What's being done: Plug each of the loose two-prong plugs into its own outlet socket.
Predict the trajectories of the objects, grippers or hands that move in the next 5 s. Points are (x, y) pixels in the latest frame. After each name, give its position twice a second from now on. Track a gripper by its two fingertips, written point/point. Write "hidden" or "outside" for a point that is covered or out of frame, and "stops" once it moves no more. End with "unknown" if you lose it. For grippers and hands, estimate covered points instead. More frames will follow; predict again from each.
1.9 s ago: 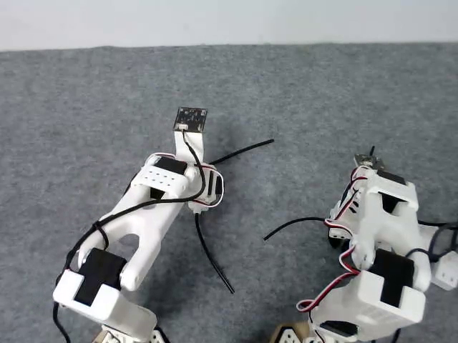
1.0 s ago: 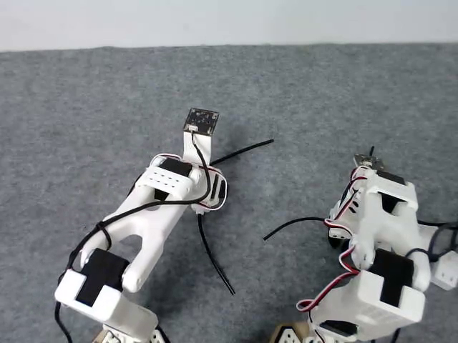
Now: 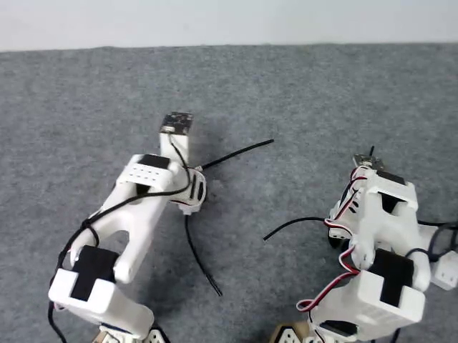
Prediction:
white outlet socket block: (188, 197) (158, 201) (128, 209) (129, 209) (149, 200) (170, 191) (178, 188) (175, 188) (167, 190) (158, 195) (153, 206)
left gripper: (178, 196)/(199, 199) (148, 199)/(170, 197) (118, 204)/(141, 201) (118, 201)/(144, 199) (137, 194)/(168, 190) (156, 186)/(193, 181) (165, 182)/(208, 175) (166, 185)/(209, 179) (156, 186)/(192, 180) (141, 190)/(171, 184) (118, 200)/(149, 196)

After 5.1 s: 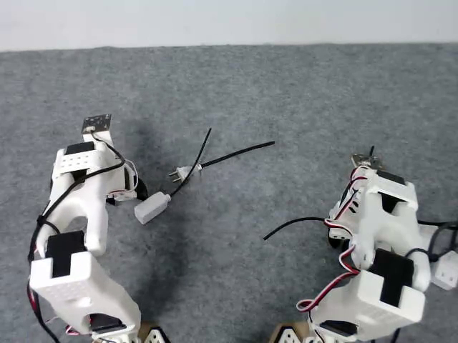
white outlet socket block: (152, 208) (170, 224) (165, 221) stops
white two-prong plug: (187, 173) (187, 173) (187, 173) (187, 173) (187, 173) (187, 173) (188, 175) (213, 174) (260, 173) (278, 184) (278, 183)
left gripper: (113, 202)/(145, 198) (156, 216)/(181, 220) (154, 208)/(177, 209) (155, 212)/(167, 216) (155, 220)/(165, 224) stops
right gripper: (339, 245)/(333, 243) (339, 245)/(333, 243) (339, 245)/(333, 243) (340, 225)/(318, 219) (269, 160)/(248, 149) (270, 154)/(250, 143) (269, 154)/(255, 146) (287, 143)/(280, 138) (334, 135)/(324, 127) (341, 154)/(324, 143) (307, 175)/(289, 164)

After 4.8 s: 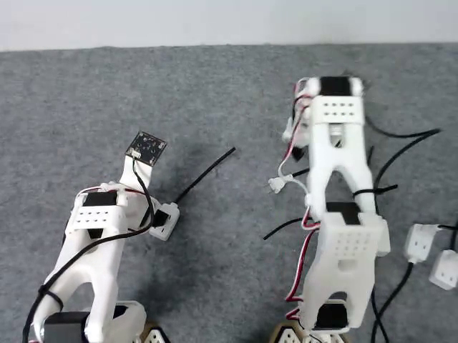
white outlet socket block: (165, 221) (165, 221) (165, 221) (166, 221) (167, 222) (165, 222) (165, 221) (164, 221) (171, 217) (190, 207) (201, 202)
white two-prong plug: (278, 184) (277, 182) (275, 182) (267, 185) (258, 189) (259, 194) (259, 194) (259, 194) (261, 194) (266, 193) (268, 194)
left gripper: (155, 219)/(165, 222) (155, 219)/(165, 221) (155, 219)/(165, 221) (157, 219)/(169, 222) (159, 219)/(174, 222) (159, 217)/(172, 222) (157, 217)/(175, 225) (156, 216)/(178, 227) (162, 213)/(187, 223) (180, 204)/(204, 208) (189, 201)/(210, 200)
right gripper: (316, 166)/(296, 158) (293, 188)/(278, 172) (287, 184)/(273, 171) (276, 183)/(262, 177) (266, 181)/(252, 183) (266, 186)/(252, 188) (266, 186)/(252, 188) (266, 186)/(252, 188) (268, 185)/(254, 188) (273, 184)/(258, 186) (276, 184)/(261, 187)

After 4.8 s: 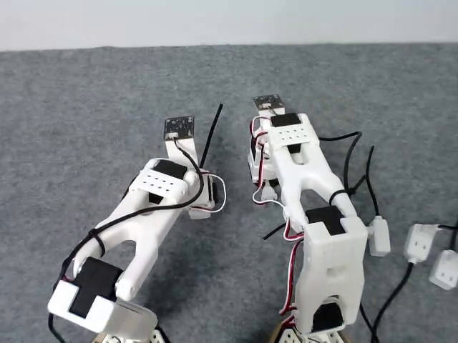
left gripper: (190, 199)/(214, 199) (186, 202)/(204, 201) (182, 205)/(194, 203) (177, 208)/(183, 206) (165, 212)/(171, 212) (153, 216)/(160, 219) (149, 224)/(156, 229) (151, 235)/(158, 241) (146, 232)/(155, 236) (140, 224)/(149, 228) (139, 223)/(148, 226)
right gripper: (276, 184)/(261, 186) (275, 185)/(260, 188) (274, 186)/(259, 189) (269, 188)/(255, 192) (249, 193)/(236, 199) (230, 199)/(217, 205) (223, 200)/(210, 207) (225, 198)/(212, 205) (222, 195)/(209, 201) (218, 192)/(205, 197) (216, 194)/(203, 199)

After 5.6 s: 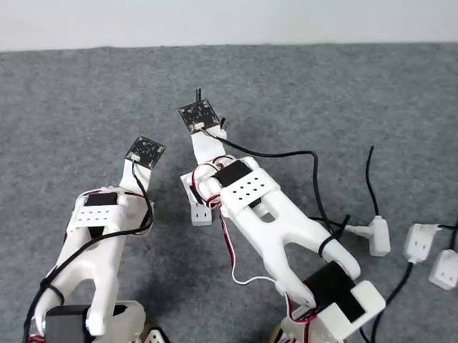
white outlet socket block: (202, 207) (202, 207) (203, 216) (205, 225) (213, 240) (222, 251) (261, 273) (287, 283) (287, 274) (286, 262) (284, 252)
left gripper: (138, 223)/(147, 226) (138, 223)/(147, 226) (138, 223)/(147, 226) (138, 223)/(147, 226) (138, 223)/(147, 226) (138, 223)/(147, 226) (138, 223)/(147, 226) (138, 223)/(147, 226) (140, 223)/(150, 227) (142, 224)/(153, 228) (152, 226)/(164, 230)
right gripper: (214, 195)/(200, 201) (214, 196)/(200, 201) (216, 207)/(202, 213) (218, 217)/(205, 223) (225, 230)/(213, 237) (235, 244)/(223, 253) (267, 265)/(257, 275) (287, 270)/(277, 280) (289, 250)/(278, 257) (292, 220)/(279, 225) (297, 198)/(283, 201)

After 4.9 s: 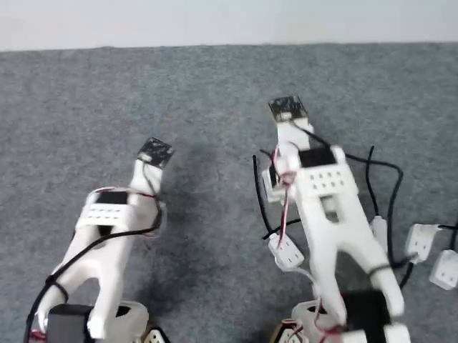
white outlet socket block: (286, 252) (279, 251) (273, 249) (266, 247) (235, 232) (203, 216) (184, 207) stops
white two-prong plug: hidden hidden hidden hidden hidden hidden (263, 216) (257, 218) (251, 221) stops
left gripper: (145, 225)/(156, 229) (182, 231)/(198, 236) (219, 236)/(239, 242) (257, 242)/(281, 249) (225, 229)/(256, 235) (193, 216)/(231, 221) (174, 208)/(211, 212) (174, 208)/(198, 211) (175, 209)/(185, 209) (171, 209)/(180, 210) (164, 211)/(173, 212)
right gripper: (295, 197)/(281, 199) (307, 204)/(293, 205) (320, 211)/(305, 211) (332, 218)/(318, 217) (309, 212)/(295, 212) (285, 206)/(271, 207) (269, 204)/(256, 206) (265, 207)/(251, 209) (260, 210)/(245, 213) stops

